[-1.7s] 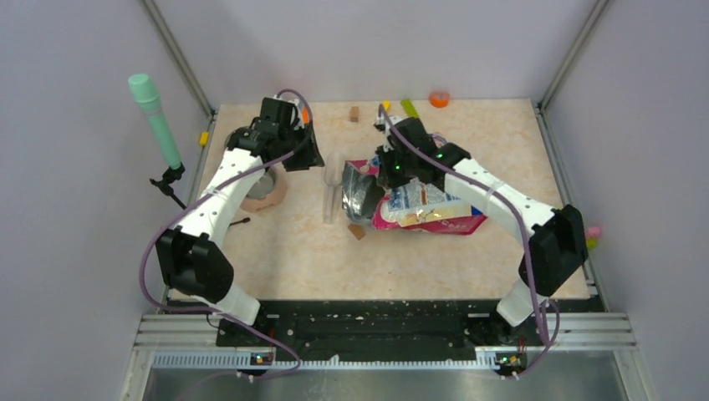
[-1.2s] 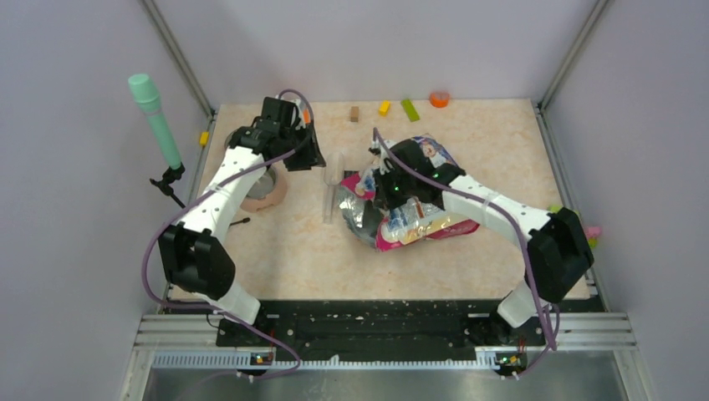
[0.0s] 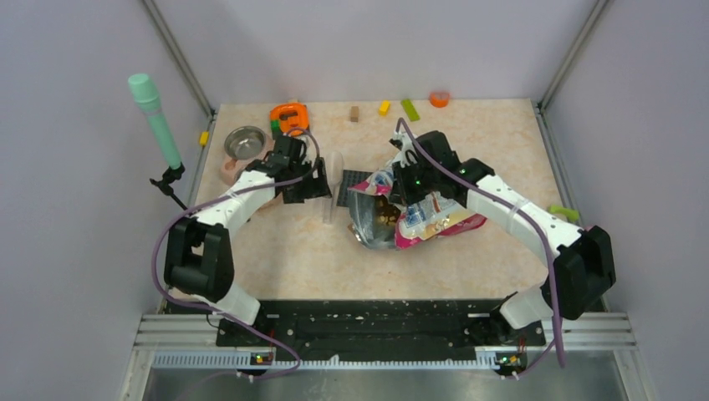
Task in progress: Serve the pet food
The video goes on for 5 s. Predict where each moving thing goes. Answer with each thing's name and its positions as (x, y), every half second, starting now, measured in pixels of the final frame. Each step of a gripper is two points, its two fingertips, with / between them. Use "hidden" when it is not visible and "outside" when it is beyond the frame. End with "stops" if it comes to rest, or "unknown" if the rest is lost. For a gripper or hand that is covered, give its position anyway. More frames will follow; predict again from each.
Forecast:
pink and white pet food bag: (414, 204) (414, 201) (414, 200) (414, 201) (414, 202) (419, 197) (423, 192) (427, 189) (429, 190) (432, 188) (436, 186)
clear plastic scoop: (331, 186) (331, 186) (331, 186) (331, 186) (331, 187) (326, 189) (332, 203) (359, 219) (384, 202) (398, 191) (401, 192)
robot's left gripper: (306, 201)/(331, 196) (313, 206)/(341, 205) (313, 211)/(337, 211) (320, 203)/(338, 202) (327, 200)/(334, 199) (326, 177)/(334, 177) (327, 219)/(335, 222) (353, 226)/(360, 230) (380, 214)/(387, 217) (393, 201)/(400, 203) (389, 208)/(396, 211)
robot's right gripper: (391, 199)/(391, 199) (388, 195)/(389, 194) (389, 194)/(390, 194) (391, 196)/(391, 196) (393, 199)/(393, 198) (401, 180)/(402, 179) (399, 172)/(400, 172) (399, 167)/(400, 167) (408, 173)/(408, 173) (409, 169)/(409, 169) (413, 173)/(414, 173)

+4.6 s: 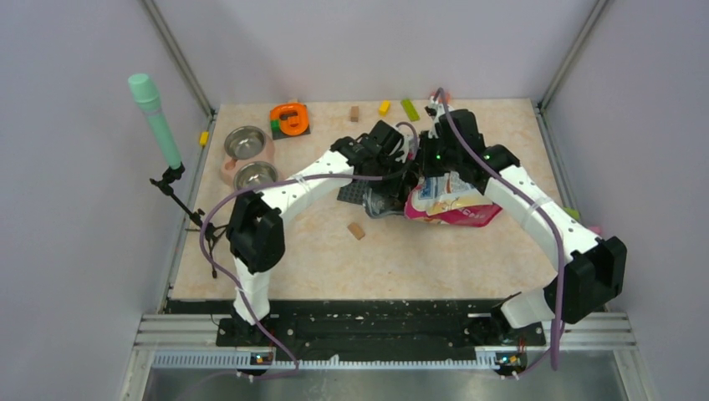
pink and white pet food bag: (433, 187) (436, 186) (441, 186) (444, 186) stops
clear plastic scoop: (400, 188) (401, 193) (393, 195) (390, 196) (406, 188) (411, 185) (406, 188) (400, 194) (390, 198) (367, 197) (332, 195)
robot's left gripper: (396, 200)/(403, 202) (387, 210)/(393, 213) (378, 213)/(384, 217) (375, 212)/(381, 217) (393, 204)/(400, 208) (405, 195)/(412, 198) (403, 194)/(409, 198) (391, 205)/(396, 210) (377, 212)/(382, 218) (354, 213)/(361, 219) (319, 215)/(328, 218)
robot's right gripper: (410, 168)/(411, 168) (415, 173)/(416, 173) (421, 171)/(422, 171) (425, 168)/(426, 168) (429, 162)/(429, 162) (430, 161)/(431, 161) (429, 162)/(429, 162) (428, 162)/(429, 162) (428, 161)/(428, 161) (427, 160)/(427, 160) (422, 159)/(423, 159)

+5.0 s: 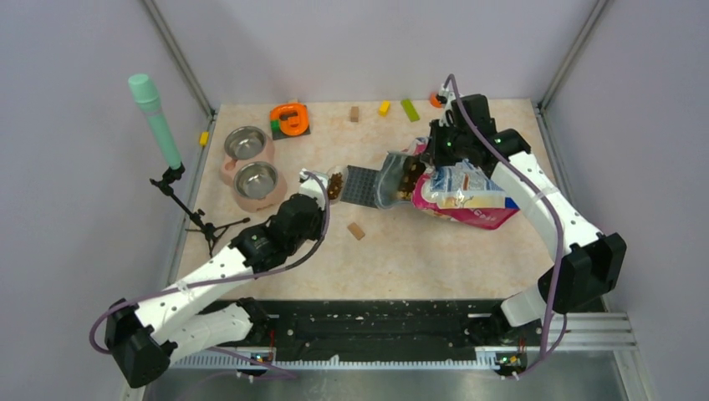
clear plastic scoop: (330, 195) (303, 189) (285, 184) (278, 181) (272, 178) (263, 178) (259, 178) (260, 177) (297, 180) (337, 198) (339, 193)
robot's left gripper: (317, 215)/(326, 218) (299, 206)/(308, 205) (283, 206)/(291, 203) (276, 204)/(284, 199) (278, 200)/(284, 194) (276, 198)/(281, 191) (279, 193)/(283, 186) (281, 195)/(284, 187) (285, 192)/(290, 185) (330, 212)/(337, 213) (316, 198)/(324, 199)

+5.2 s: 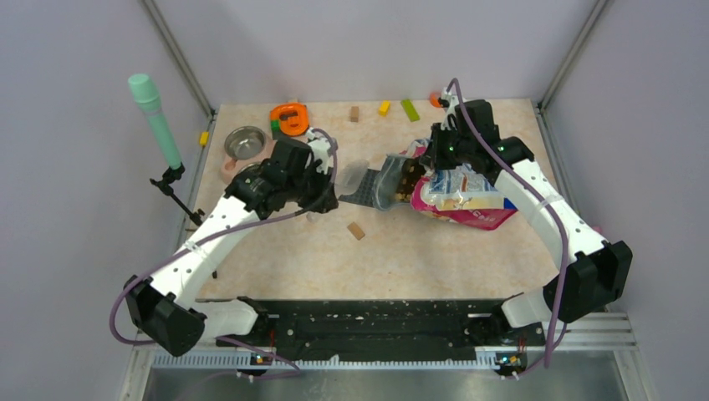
clear plastic scoop: (340, 191) (373, 199) (396, 202) (408, 194) (417, 189) (419, 192) (411, 196) (402, 200) (398, 202) (394, 205) (391, 197)
robot's left gripper: (329, 202)/(337, 205) (367, 212)/(373, 216) (390, 217)/(397, 219) (398, 214)/(406, 214) (414, 201)/(422, 201) (418, 198)/(425, 199) (407, 203)/(413, 206) (396, 213)/(402, 217) (388, 216)/(393, 222) (378, 215)/(383, 222) (377, 206)/(382, 213)
robot's right gripper: (421, 161)/(422, 161) (423, 161)/(424, 160) (426, 174)/(426, 174) (423, 171)/(424, 171) (425, 169)/(426, 169) (426, 171)/(427, 171) (423, 173)/(423, 173) (424, 175)/(425, 175) (425, 173)/(426, 173) (425, 170)/(426, 170) (423, 162)/(424, 162)

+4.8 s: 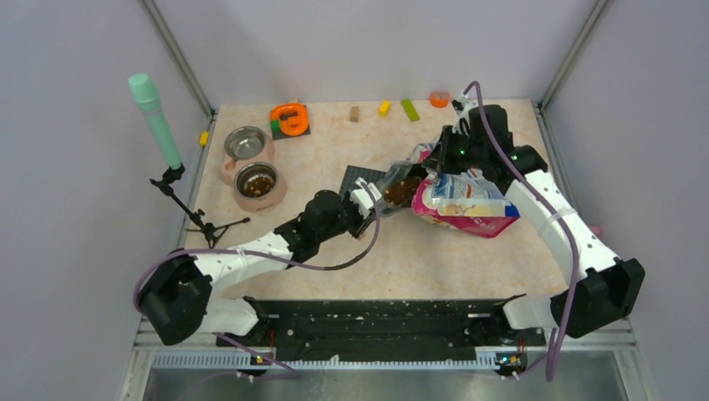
clear plastic scoop: (390, 199) (393, 193) (393, 191) (385, 189) (371, 201) (343, 196) (318, 184) (293, 172) (280, 156) (274, 143) (264, 138)
robot's left gripper: (374, 209)/(379, 216) (378, 201)/(383, 208) (377, 201)/(384, 207) (370, 200)/(377, 206) (356, 213)/(362, 220) (329, 215)/(336, 219) (310, 203)/(319, 204) (284, 184)/(293, 183) (273, 174)/(280, 171) (270, 163)/(277, 159) (264, 156)/(270, 151)

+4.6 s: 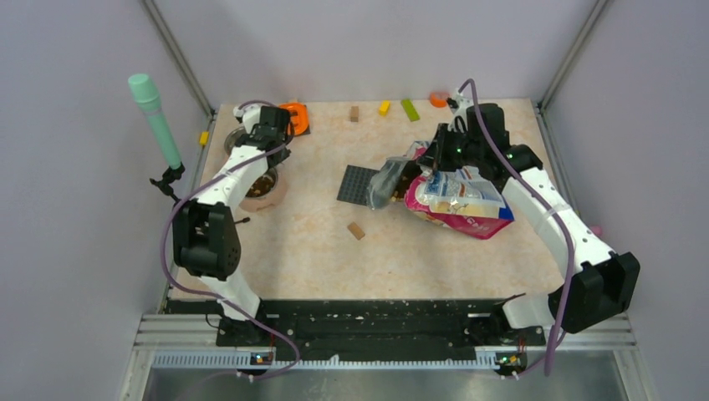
clear plastic scoop: (273, 140) (262, 137) (255, 137) (252, 139) (249, 142) (247, 143) (253, 144) (273, 147) (293, 151) (323, 167) (357, 204)
robot's left gripper: (270, 161)/(276, 157) (264, 154)/(270, 148) (261, 149)/(265, 143) (264, 151)/(267, 144) (267, 151)/(268, 143) (260, 145)/(260, 138) (262, 150)/(261, 143) (255, 143)/(254, 135) (266, 145)/(267, 137) (325, 179)/(333, 178) (349, 228)/(354, 233)

